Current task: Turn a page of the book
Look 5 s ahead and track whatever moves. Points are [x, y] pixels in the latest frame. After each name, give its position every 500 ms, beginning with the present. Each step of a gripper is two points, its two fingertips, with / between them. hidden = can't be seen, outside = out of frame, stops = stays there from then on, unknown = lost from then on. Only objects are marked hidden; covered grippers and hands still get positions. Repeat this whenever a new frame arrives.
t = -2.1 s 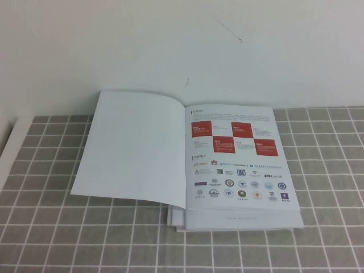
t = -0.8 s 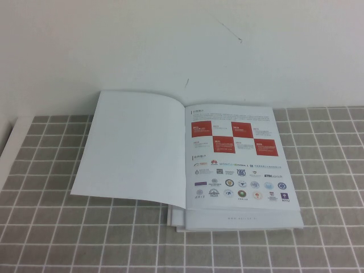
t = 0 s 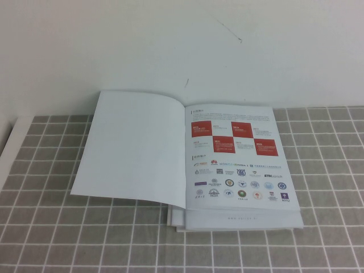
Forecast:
white booklet with printed pages: [185, 153] [185, 153] [185, 153] [185, 153] [185, 153] [185, 153] [187, 156] [197, 155] [203, 156] stops
robot's left gripper: outside outside outside [24, 121]/[24, 121] [101, 140]/[101, 140] [128, 165]/[128, 165] [132, 188]/[132, 188] [153, 192]/[153, 192] [156, 193]/[156, 193] stops
robot's right gripper: outside outside outside outside [333, 148]/[333, 148] [297, 167]/[310, 165] [288, 168]/[301, 167] [287, 170]/[300, 168] [292, 168]/[305, 166] [299, 170]/[313, 169] [292, 173]/[306, 173]

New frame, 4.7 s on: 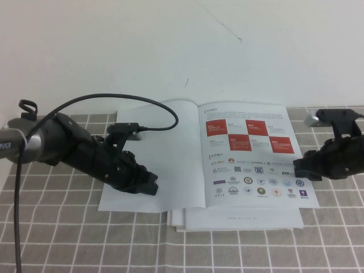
white booklet with printed pages: [204, 156] [202, 155] [198, 154] [193, 154] [190, 153] [189, 153] [193, 155] [197, 158] [197, 160] stops
robot's left gripper: [156, 193]/[156, 193] [156, 193]/[156, 193] [156, 193]/[156, 193] [156, 193]/[156, 193] [156, 193]/[156, 193] [158, 192]/[158, 192] [162, 194]/[162, 194] [164, 191]/[164, 191] stops
robot's right gripper: [296, 173]/[310, 172] [290, 171]/[303, 171] [275, 160]/[287, 160] [265, 148]/[276, 148] [242, 145]/[251, 144] [219, 153]/[226, 150] [206, 174]/[215, 169] [215, 167]/[225, 162] [224, 151]/[234, 146] [279, 148]/[294, 145] [280, 152]/[294, 149]

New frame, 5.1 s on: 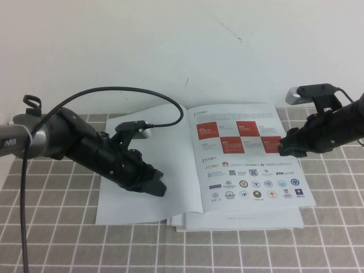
white booklet with printed pages: [198, 162] [198, 162] [198, 162] [191, 163] [188, 162] [188, 163] [190, 163] [192, 163] stops
robot's right gripper: [280, 151]/[295, 148] [279, 158]/[294, 156] [278, 154]/[293, 152] [261, 138]/[274, 138] [239, 117]/[249, 118] [203, 144]/[211, 142] [198, 154]/[208, 149] [215, 140]/[226, 135] [267, 126]/[282, 125] [270, 141]/[285, 139] [269, 145]/[284, 143]

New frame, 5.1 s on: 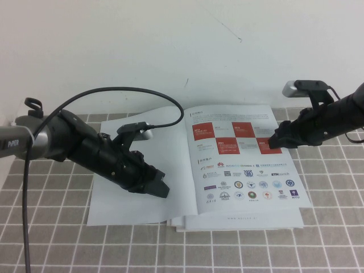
robot's right gripper: [269, 144]/[283, 143] [268, 142]/[282, 141] [271, 141]/[285, 139] [270, 144]/[285, 142] [268, 146]/[283, 145] [262, 131]/[276, 130] [268, 129]/[281, 129] [273, 142]/[286, 143] [272, 150]/[285, 151] stops

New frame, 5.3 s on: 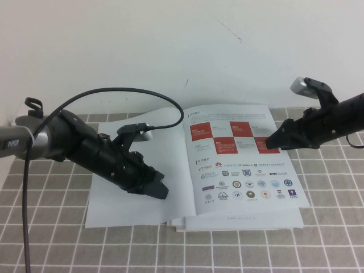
white booklet with printed pages: [191, 165] [191, 165] [191, 164] [191, 164] [191, 164] [191, 164] [191, 164] [190, 162] [180, 160] [172, 162] [173, 163]
robot's right gripper: [267, 144]/[279, 146] [277, 153]/[290, 153] [271, 148]/[284, 149] [274, 149]/[287, 149] [271, 149]/[284, 148] [270, 152]/[283, 152] [272, 150]/[284, 150] [269, 137]/[281, 136] [244, 118]/[254, 118] [179, 158]/[188, 152] [185, 175]/[194, 168]

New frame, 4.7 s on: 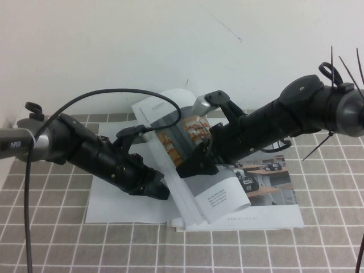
white booklet with printed pages: [171, 164] [175, 163] [173, 162] [172, 161] [172, 161] [171, 160] [170, 158] [181, 153] [224, 150] [217, 159] [222, 161]
robot's left gripper: [168, 198]/[168, 198] [169, 185]/[169, 185] [172, 160]/[172, 160] [167, 164]/[168, 164] [163, 172]/[173, 168] [163, 173]/[173, 169] [162, 171]/[172, 166] [161, 170]/[171, 165] [161, 169]/[171, 164] [176, 140]/[184, 136] [196, 122]/[204, 119]
robot's right gripper: [179, 172]/[187, 165] [190, 176]/[199, 169] [191, 174]/[200, 167] [188, 171]/[198, 166] [187, 171]/[197, 166] [183, 170]/[192, 165] [183, 154]/[193, 150] [199, 108]/[208, 102] [209, 94]/[215, 88] [209, 94]/[214, 88] [235, 116]/[245, 105]

